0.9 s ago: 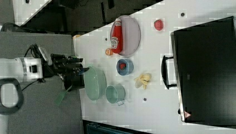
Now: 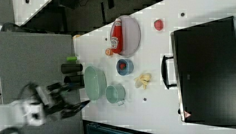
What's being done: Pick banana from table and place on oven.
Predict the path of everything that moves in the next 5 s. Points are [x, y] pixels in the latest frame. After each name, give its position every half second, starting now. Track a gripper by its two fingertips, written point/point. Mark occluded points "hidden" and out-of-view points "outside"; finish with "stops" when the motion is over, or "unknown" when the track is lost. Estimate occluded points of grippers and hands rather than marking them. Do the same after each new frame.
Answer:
peeled yellow toy banana: [143, 80] [143, 80] [143, 80] [143, 80] [142, 78] [141, 76] [113, 68] [134, 72] [172, 80] [196, 85] [213, 88]
black two-finger gripper: [76, 84]/[90, 101] [114, 81]/[123, 95] [129, 77]/[137, 89] [135, 72]/[143, 83] [135, 73]/[141, 81] [136, 74]/[140, 79] [109, 68]/[113, 72] [128, 70]/[133, 76] [165, 76]/[171, 85] [181, 75]/[189, 88] [181, 70]/[192, 88]

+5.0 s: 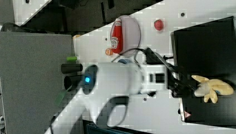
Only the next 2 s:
black two-finger gripper: [185, 70]/[196, 89] [127, 61]/[142, 76] [78, 68]/[85, 88] [71, 74]/[81, 95] [77, 80]/[91, 99]

